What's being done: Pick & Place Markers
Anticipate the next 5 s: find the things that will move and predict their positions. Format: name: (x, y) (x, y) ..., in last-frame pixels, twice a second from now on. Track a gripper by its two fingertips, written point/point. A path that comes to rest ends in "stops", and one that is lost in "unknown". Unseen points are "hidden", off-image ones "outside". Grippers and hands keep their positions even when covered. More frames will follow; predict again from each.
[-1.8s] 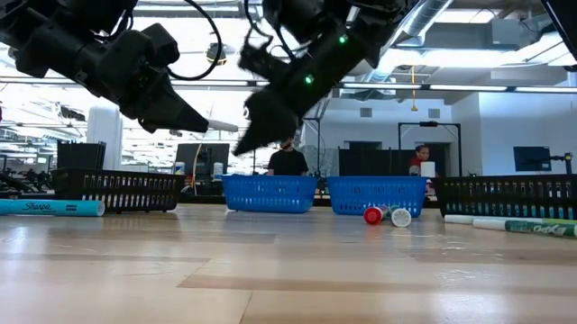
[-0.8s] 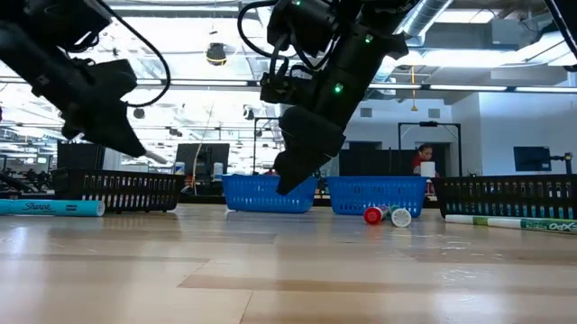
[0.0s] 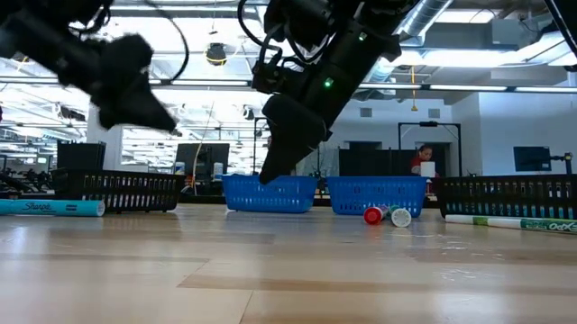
blue and white marker: hidden hidden hidden hidden hidden hidden hidden (574, 233) (534, 209) (415, 168) (383, 150)
dark green Expo marker: (555, 226) (555, 226) (555, 226) (555, 226) (555, 226) (555, 227) (512, 224) (393, 245) (360, 234) (362, 228) (368, 224)
robot's left gripper: (172, 131)/(175, 127) (202, 68)/(200, 62) stops
robot's right gripper: (262, 182)/(271, 176) (283, 174)/(287, 167) (379, 179)/(385, 168) (454, 127)/(457, 119) outside outside outside outside (527, 219)/(526, 220) (384, 161)/(384, 162) (362, 144)/(362, 144)

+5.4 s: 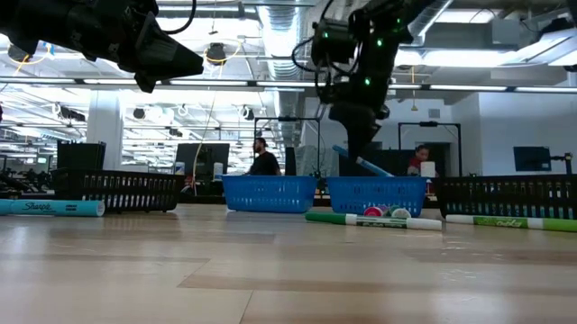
lime Crayola marker: (516, 222) (516, 222) (516, 222) (516, 222) (516, 222) (511, 221) (507, 221) (502, 220) (496, 220) (491, 220) (386, 157)
light green Expo marker: (398, 216) (398, 216) (398, 216) (398, 216) (398, 216) (398, 216) (398, 216) (398, 216) (398, 216) (398, 216) (332, 214)
pink Expo marker: (376, 214) (376, 214) (376, 214) (376, 214) (376, 214) (376, 214) (376, 214) (376, 214) (376, 214) (376, 214) (288, 213)
robot's right gripper: (350, 160)/(351, 159) (360, 172)/(362, 170) (361, 165)/(363, 162) (457, 150)/(456, 149) (549, 202)/(544, 196) (552, 222)/(549, 213) (535, 230)/(533, 223) (514, 219)/(513, 211) (503, 227)/(501, 222) (487, 225)/(487, 225) (383, 152)/(383, 152)

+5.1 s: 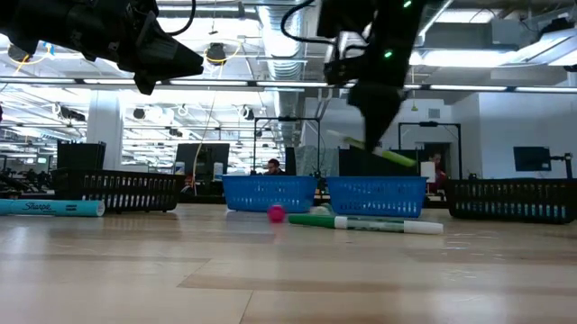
dark green Expo marker: (365, 224) (360, 228) (358, 233) (357, 237) (356, 239) (338, 218) (357, 152) hidden hidden hidden hidden
light green Expo marker: (323, 213) (268, 211) (231, 210) (194, 208) (174, 208) (169, 208) stops
pink Expo marker: (276, 213) (201, 210) (172, 210) (144, 209) (133, 209) stops
robot's left gripper: (203, 70)/(202, 62) (203, 70)/(202, 62) (203, 70)/(202, 62) (203, 70)/(202, 62) (203, 70)/(202, 63) (203, 70)/(202, 63) (203, 70)/(202, 63) (202, 69)/(201, 61) (219, 85)/(220, 78) (189, 165)/(193, 163) (159, 197)/(163, 198)
robot's right gripper: (370, 151)/(371, 150) (372, 169)/(375, 167) (359, 158)/(357, 160) (404, 132)/(383, 144) (396, 272)/(378, 261) (329, 212)/(329, 211) (362, 159)/(362, 158) (371, 192)/(372, 189) (375, 123)/(376, 122) (365, 109)/(363, 109) (362, 104)/(360, 104)

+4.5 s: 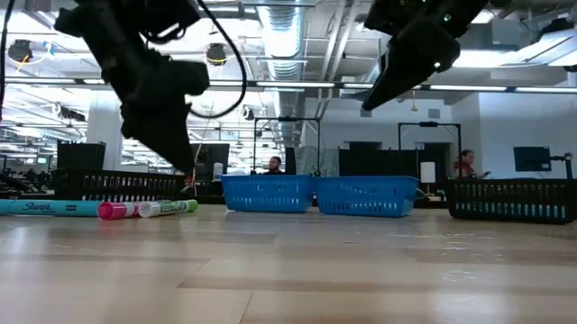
light green Expo marker: (169, 208) (169, 208) (172, 208) (170, 208) (165, 207) (183, 193) (236, 152) (260, 155) hidden hidden hidden
pink Expo marker: (132, 210) (129, 210) (130, 210) (125, 209) (108, 208) (105, 208) (125, 209) (132, 209) (117, 208) (112, 208) (122, 209)
robot's left gripper: (187, 169)/(191, 167) (158, 198)/(162, 199) (165, 198)/(171, 199) (179, 196)/(187, 195) (166, 210)/(172, 210) (190, 198)/(194, 197) (252, 146)/(254, 146) (267, 144)/(269, 144) (273, 172)/(276, 172) (205, 149)/(207, 141) (124, 184)/(128, 183)
robot's right gripper: (365, 108)/(363, 109) (362, 104)/(360, 104) (359, 102)/(358, 102) (353, 101)/(352, 102) (353, 101)/(352, 102) (353, 101)/(352, 102) (351, 99)/(351, 100) (344, 92)/(344, 93) (344, 92)/(343, 93) (344, 92)/(344, 93) (341, 88)/(340, 89)

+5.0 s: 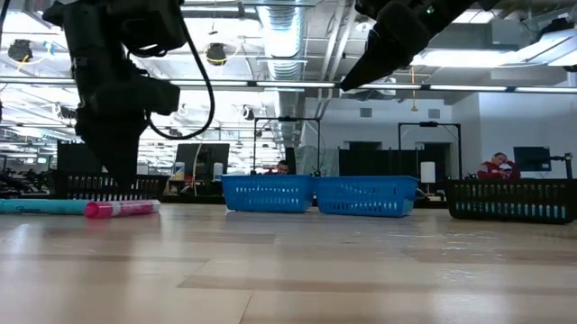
pink Expo marker: (122, 209) (149, 209) (151, 209) (138, 209) (122, 210) (127, 208) (154, 190) (215, 145) (263, 133) (279, 156) hidden
teal Sharpie marker: (34, 206) (34, 206) (34, 206) (34, 206) (34, 206) (30, 206) (12, 207) (16, 206) stops
black plastic basket: (109, 190) (109, 190) (109, 190) (96, 191) stops
robot's left gripper: (124, 184)/(128, 183) (125, 206)/(132, 206) (160, 198)/(170, 194) (146, 215)/(158, 212) (169, 191)/(170, 189) (137, 209)/(124, 212) (204, 172)/(202, 173) (260, 116)/(262, 115) (277, 120)/(279, 119) (292, 152)/(295, 152) (291, 152)/(296, 152)
robot's right gripper: (341, 88)/(340, 89) (340, 87)/(340, 89) (339, 88)/(340, 89) (340, 88)/(340, 89) (340, 88)/(340, 89) (340, 88)/(340, 89) (340, 89)/(340, 90) (339, 88)/(339, 88) (325, 68)/(325, 69) (322, 69)/(323, 69) (325, 76)/(326, 77)

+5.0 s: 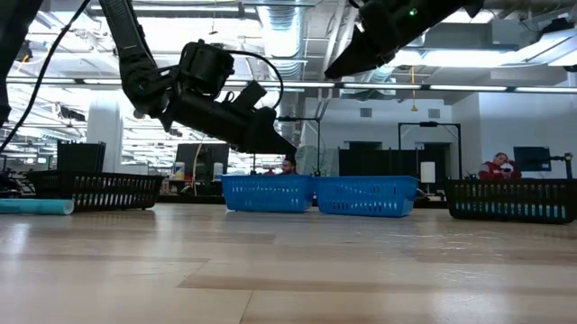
teal Sharpie marker: (16, 206) (17, 206) (16, 206) (15, 206) (15, 206) (12, 206) (45, 190) (155, 110) (234, 30) (235, 35) (235, 35)
robot's left gripper: (291, 152)/(296, 152) (295, 113)/(299, 111) (223, 120)/(223, 116) (69, 161)/(62, 157) (1, 193)/outside (8, 202)/outside (8, 217)/(3, 219) (191, 112)/(191, 112) (245, 19)/(245, 16) (243, 33)/(243, 30) (244, 31)/(244, 28)
robot's right gripper: (325, 76)/(326, 77) (325, 76)/(326, 77) (329, 82)/(331, 84) (336, 92)/(339, 94) (338, 93)/(340, 96) (338, 93)/(340, 96) (338, 93)/(340, 96) (335, 90)/(337, 93) (254, 89)/(255, 92) (224, 60)/(226, 64) (219, 40)/(221, 46)

